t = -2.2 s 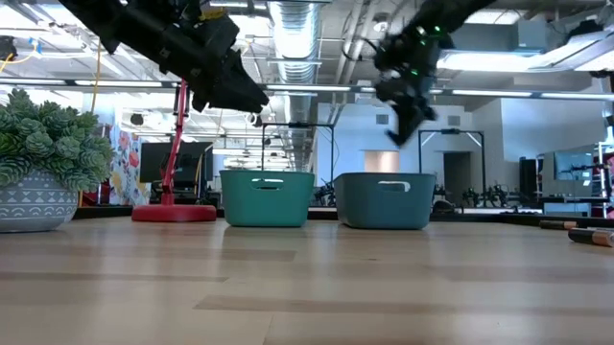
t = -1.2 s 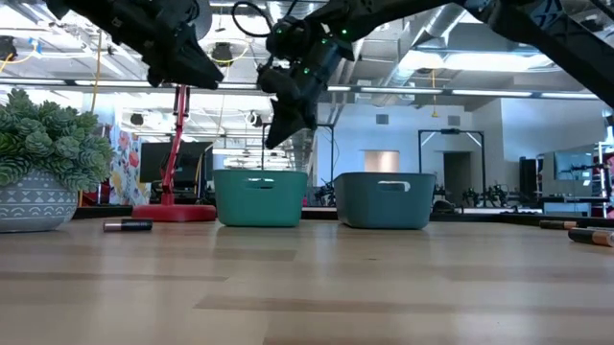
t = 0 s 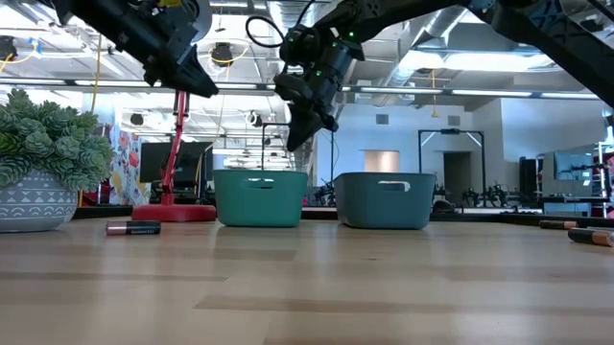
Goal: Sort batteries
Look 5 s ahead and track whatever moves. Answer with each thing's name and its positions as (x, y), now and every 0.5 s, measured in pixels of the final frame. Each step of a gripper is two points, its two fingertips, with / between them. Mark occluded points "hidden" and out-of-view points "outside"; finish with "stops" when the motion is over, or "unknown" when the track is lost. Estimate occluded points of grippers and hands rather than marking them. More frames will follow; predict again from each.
black and copper battery: (133, 228) (135, 229) (135, 229) (135, 229) (135, 229) (135, 229) (133, 229) (132, 229) (159, 190) (226, 121) hidden
robot's left gripper: (211, 94)/(217, 91) (209, 97)/(215, 96) (212, 93)/(216, 92) (198, 83)/(203, 77) (182, 128)/(187, 123) (147, 186)/(153, 185) (131, 222)/(134, 226) (124, 244)/(124, 245) (157, 181)/(158, 180) (239, 126)/(241, 125) (270, 187)/(270, 187)
robot's right gripper: (289, 147)/(289, 147) (286, 146)/(286, 146) (297, 110)/(297, 110) (388, 95)/(388, 95) (462, 94)/(463, 94) (470, 90)/(470, 90) (470, 90)/(470, 90) (470, 90)/(470, 90) (470, 91)/(470, 91) (465, 93)/(465, 93) (460, 97)/(460, 97)

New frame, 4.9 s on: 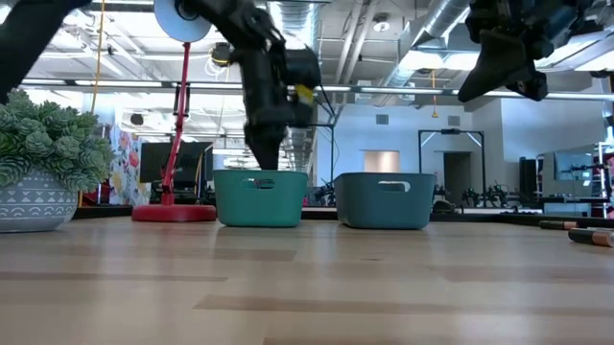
robot's left gripper: (268, 178)/(269, 177) (268, 201)/(272, 199) (281, 183)/(286, 180) (298, 130)/(300, 124) (281, 103)/(283, 94) (261, 98)/(266, 85) (262, 93)/(266, 79) (262, 94)/(266, 80) (262, 94)/(266, 80) (257, 100)/(261, 88) (258, 101)/(263, 90)
robot's right gripper: (460, 97)/(460, 97) (460, 97)/(460, 97) (458, 95)/(458, 96) (454, 96)/(455, 97) (440, 95)/(445, 101) (470, 134)/(482, 136) (509, 185)/(522, 183) (525, 211)/(539, 206) (542, 210)/(554, 204) (512, 210)/(526, 206) (482, 172)/(499, 173)

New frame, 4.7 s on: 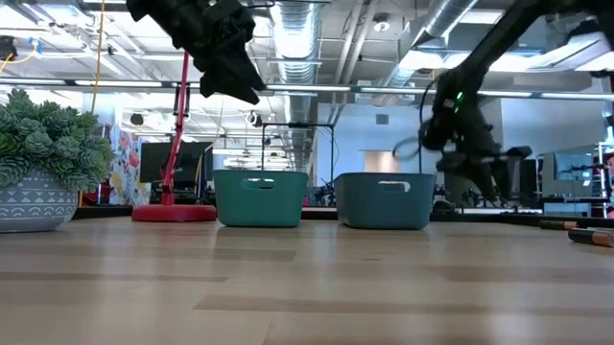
black and copper battery: (558, 225) (558, 225) (558, 225) (558, 225) (559, 226) (554, 226) (553, 227) (542, 214) (522, 191) (502, 167) (421, 145)
robot's right gripper: (494, 200)/(510, 197) (497, 174)/(517, 174) (532, 219)/(557, 220) (537, 223)/(562, 224) (539, 229)/(564, 230) (526, 222)/(545, 224) (540, 237)/(559, 236) (561, 241)/(580, 238) (564, 239)/(566, 239) (526, 187)/(527, 188) (417, 124)/(418, 125)

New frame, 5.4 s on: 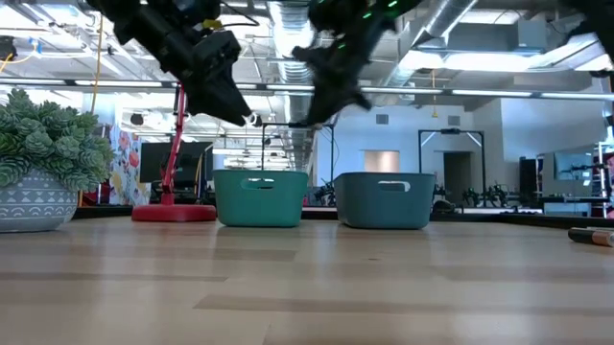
robot's left gripper: (244, 122)/(248, 113) (232, 108)/(233, 102) (233, 107)/(235, 101) (235, 98)/(237, 91) stops
robot's right gripper: (306, 125)/(307, 126) (276, 189)/(280, 190) (275, 188)/(286, 192) (335, 112)/(342, 116) (458, 104)/(464, 111) (547, 152)/(558, 157) (608, 166)/outside (604, 171)/outside outside outside outside

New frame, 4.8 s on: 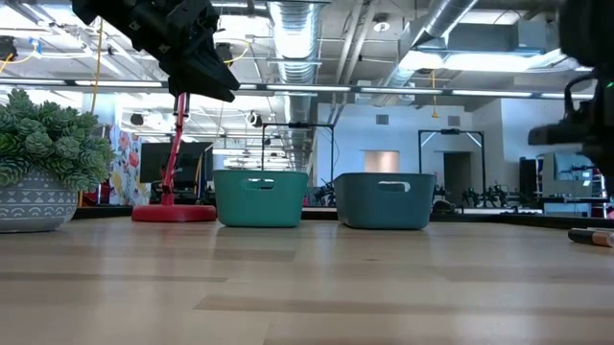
black and copper battery: (593, 237) (587, 237) (560, 237) (532, 236) (515, 236) (509, 236) stops
black and copper battery: hidden hidden hidden hidden (466, 128) (402, 129) hidden hidden hidden hidden hidden
robot's right gripper: outside outside outside (612, 200)/outside (456, 120)/(457, 120) (392, 143)/(393, 143) (375, 206)/(379, 206) (372, 211)/(381, 212) (370, 182)/(381, 184) (428, 122)/(441, 124) (487, 170)/(509, 173)

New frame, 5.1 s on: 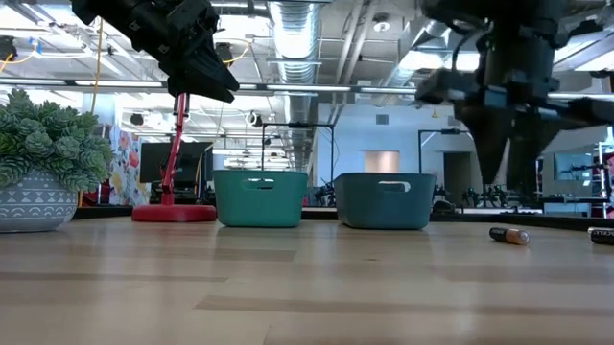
black and copper battery: (509, 236) (509, 236) (501, 224) (464, 163) (368, 101) (285, 153) hidden hidden hidden hidden hidden
robot's left gripper: (233, 98)/(237, 88) (232, 98)/(237, 88) (232, 98)/(237, 88) (233, 98)/(237, 88) (233, 98)/(237, 88) (227, 99)/(228, 89) (223, 101)/(224, 91) (224, 100)/(225, 90) (224, 100)/(225, 90) (224, 100)/(225, 89) (228, 95)/(230, 84)
robot's right gripper: (487, 182)/(510, 185) (503, 242)/(527, 242) (513, 253)/(516, 253) (468, 161)/(470, 162) (371, 102)/(372, 103) (285, 150)/(286, 151) (274, 187)/(279, 188) (272, 185)/(281, 188) (308, 117)/(316, 120) (412, 127)/(423, 128) (543, 171)/(561, 172)

